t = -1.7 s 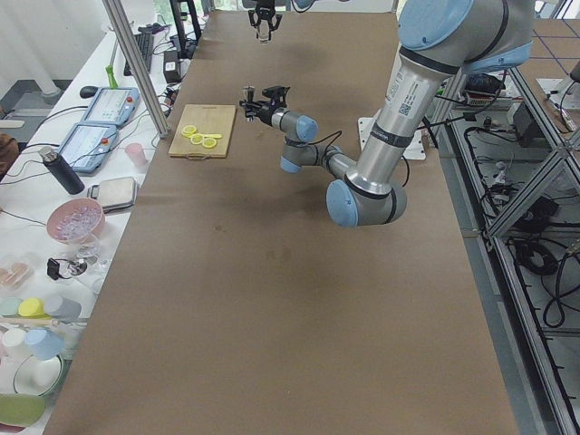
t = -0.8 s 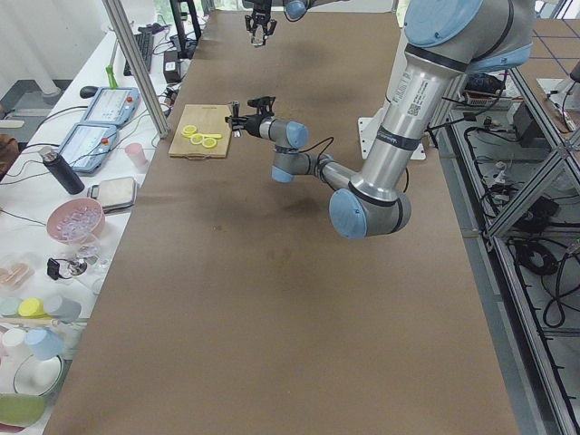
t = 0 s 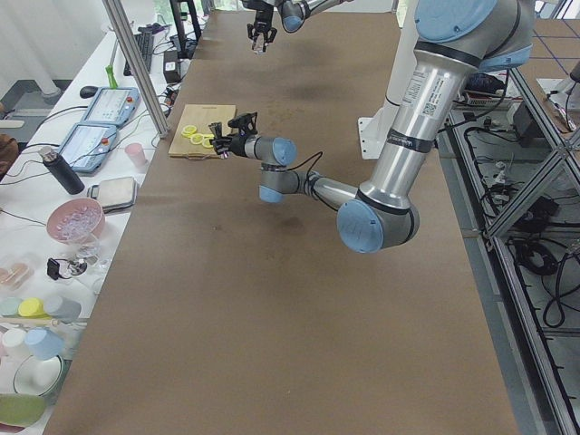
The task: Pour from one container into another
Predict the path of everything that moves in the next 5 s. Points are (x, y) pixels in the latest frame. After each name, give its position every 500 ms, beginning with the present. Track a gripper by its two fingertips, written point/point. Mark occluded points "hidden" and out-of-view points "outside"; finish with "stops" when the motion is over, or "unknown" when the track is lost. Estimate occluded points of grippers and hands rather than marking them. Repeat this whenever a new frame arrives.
steel jigger: (219, 140) (224, 144) (228, 148) (233, 152) (233, 157) (232, 161) (236, 167) (244, 173) (255, 175) (267, 174) (274, 174)
small clear glass: (259, 45) (263, 50) (266, 54) (270, 59) (271, 60) (272, 62) (272, 63) (271, 65) (270, 67) stops
robot's left gripper: (211, 142)/(215, 140) (210, 151)/(213, 149) (213, 152)/(216, 150) (223, 155)/(225, 152) (223, 161)/(224, 157) (222, 171)/(223, 167) (224, 170)/(224, 166) (233, 179)/(232, 175) (244, 184)/(243, 181) (257, 179)/(256, 175) (263, 178)/(263, 175)
robot's right gripper: (263, 55)/(254, 53) (265, 59)/(256, 57) (268, 68)/(260, 66) (274, 68)/(265, 66) (279, 66)/(270, 65) (278, 68)/(270, 66) (275, 70)/(267, 68) (274, 73)/(266, 71) stops

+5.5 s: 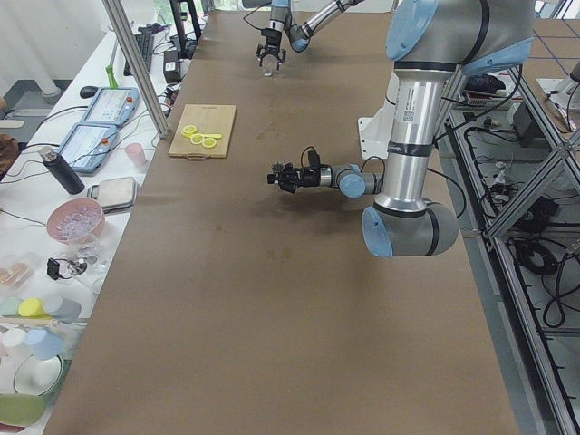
robot's left gripper: (267, 181)/(267, 178) (269, 184)/(269, 181) (270, 186)/(270, 182) (271, 186)/(271, 182) (272, 187)/(271, 180) (276, 188)/(275, 172) (280, 185)/(280, 169) (285, 187)/(285, 171) (293, 175)/(293, 158) (292, 159)/(293, 143) (287, 152)/(287, 140)
robot's right gripper: (277, 73)/(261, 69) (274, 68)/(258, 65) (270, 60)/(254, 57) (263, 51)/(248, 47) (253, 43)/(239, 39) (247, 40)/(236, 37) (245, 36)/(240, 28) (254, 30)/(252, 19) (258, 28)/(256, 18) (272, 21)/(272, 13) (286, 13)/(287, 6)

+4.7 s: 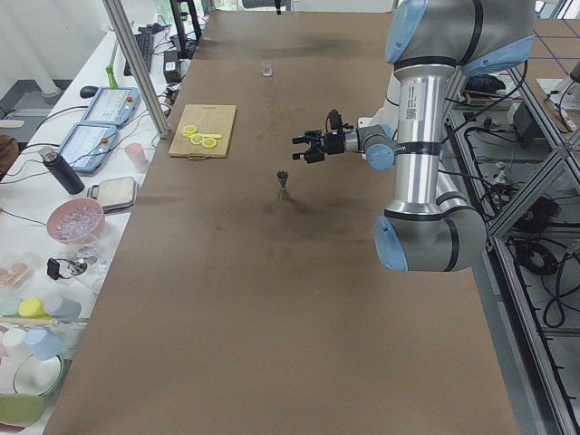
robot's left gripper: (291, 157)/(291, 143) (283, 144)/(284, 133) (261, 123)/(266, 116) (228, 124)/(239, 119) (201, 150)/(220, 146) (189, 190)/(210, 178) (190, 238)/(208, 218) (211, 258)/(221, 232) (250, 292)/(254, 261) (270, 322)/(269, 289) (273, 329)/(271, 295)
robot's right gripper: (280, 17)/(280, 9) (291, 12)/(291, 5) stops

